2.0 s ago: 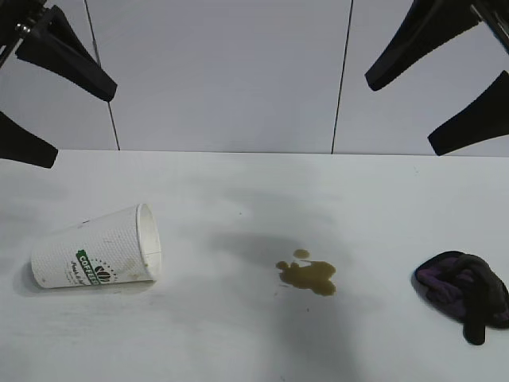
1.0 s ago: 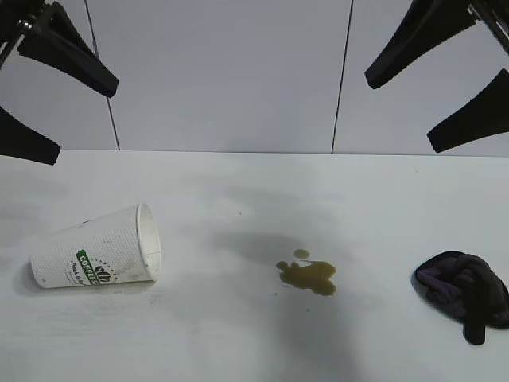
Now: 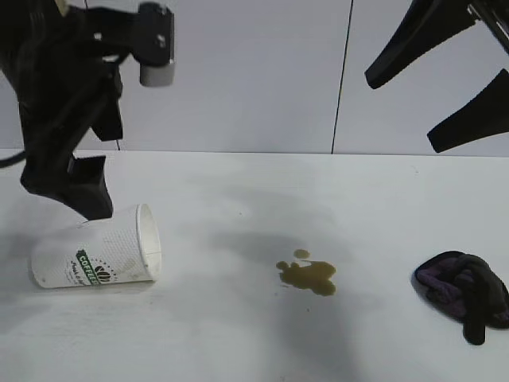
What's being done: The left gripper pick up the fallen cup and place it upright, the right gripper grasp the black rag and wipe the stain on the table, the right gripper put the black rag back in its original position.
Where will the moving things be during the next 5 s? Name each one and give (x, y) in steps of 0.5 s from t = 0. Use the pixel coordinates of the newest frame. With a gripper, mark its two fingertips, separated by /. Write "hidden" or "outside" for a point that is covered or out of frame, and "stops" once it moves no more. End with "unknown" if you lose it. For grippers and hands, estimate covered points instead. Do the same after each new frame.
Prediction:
white paper coffee cup: (99, 248) (99, 248) (99, 248) (102, 242) (113, 195) (108, 158) (107, 188) (109, 206) (116, 200) (117, 207) (108, 220)
left gripper: (112, 138)/(101, 217) (122, 190)/(115, 263) (130, 214)/(124, 280) (138, 218)/(132, 268) (142, 158)/(143, 204) (113, 112)/(127, 150) (97, 136)/(123, 175) (104, 155)/(126, 206) (110, 147)/(131, 198) (111, 152)/(131, 204) (112, 159)/(127, 210)
right gripper: (369, 81)/(432, 144) (369, 81)/(432, 144) (369, 81)/(432, 144) (369, 81)/(432, 144) (372, 85)/(435, 146) (378, 95)/(443, 151) (381, 99)/(446, 154) (381, 99)/(446, 154) (381, 99)/(446, 153) (381, 97)/(446, 150) (380, 95)/(445, 149)

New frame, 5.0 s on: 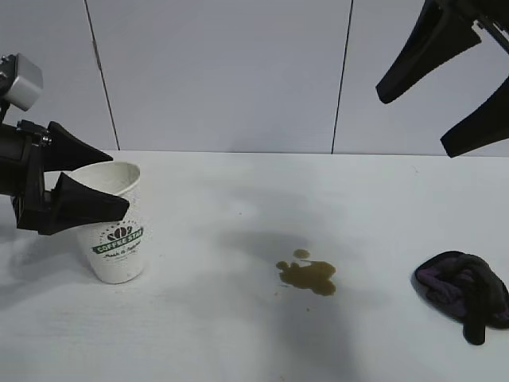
left gripper: (112, 159)/(127, 209) (107, 163)/(124, 215) (87, 177)/(117, 226) (72, 184)/(100, 236) (0, 166)/(22, 207) outside outside outside outside outside outside
right gripper: (380, 95)/(445, 149) (380, 95)/(445, 149) (380, 94)/(445, 147) (380, 94)/(445, 146) (380, 94)/(445, 146) (380, 93)/(445, 146) (381, 94)/(445, 146) (386, 104)/(453, 152) (399, 121)/(467, 162) (431, 212)/(497, 222) (446, 269)/(507, 262)

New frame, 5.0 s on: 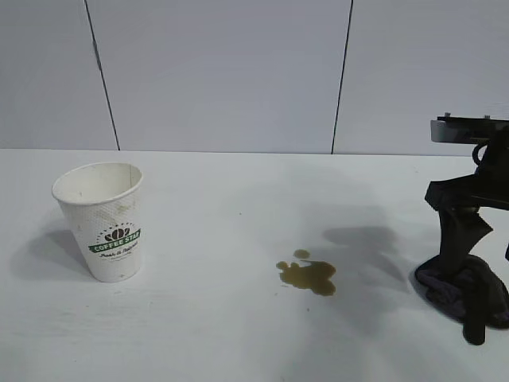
black rag: (464, 292) (465, 292) (465, 293) (466, 294) (467, 295) (433, 270) (305, 250) (297, 297) (333, 274) (322, 278) (259, 283)
right gripper: (447, 273)/(507, 265) (445, 277)/(502, 271) (463, 279)/(479, 277) (445, 277)/(493, 275) (461, 285)/(489, 284) (429, 245)/(440, 248) (305, 222)/(316, 227) (298, 276)/(309, 280) (333, 250)/(344, 255) (323, 255)/(334, 260) (254, 260)/(265, 264)

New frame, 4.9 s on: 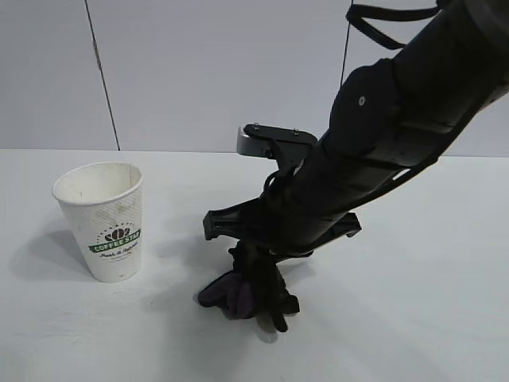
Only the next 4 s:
black rag: (252, 288) (296, 257) (374, 274) (351, 271) stops
right gripper: (246, 264)/(258, 269) (295, 236)/(307, 241) (365, 254)/(377, 255) (307, 259)/(348, 255) (333, 178)/(390, 177) outside outside outside outside

